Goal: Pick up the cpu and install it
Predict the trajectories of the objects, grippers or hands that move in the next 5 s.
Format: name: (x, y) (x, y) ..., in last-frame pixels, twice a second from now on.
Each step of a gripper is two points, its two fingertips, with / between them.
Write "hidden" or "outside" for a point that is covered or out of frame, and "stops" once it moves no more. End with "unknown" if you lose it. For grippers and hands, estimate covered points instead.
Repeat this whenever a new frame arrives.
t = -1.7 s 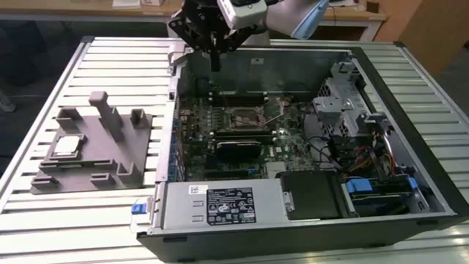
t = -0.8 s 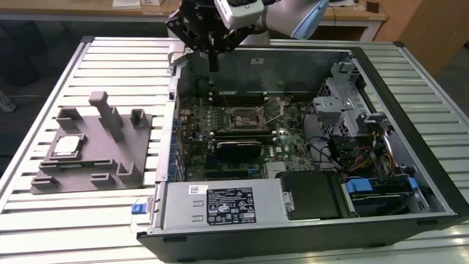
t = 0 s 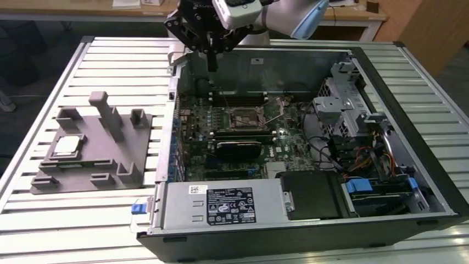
gripper: (213, 75)/(212, 75) (213, 75)/(212, 75) (207, 76)/(207, 76) (206, 76)/(205, 76) (202, 76)/(202, 76) stops

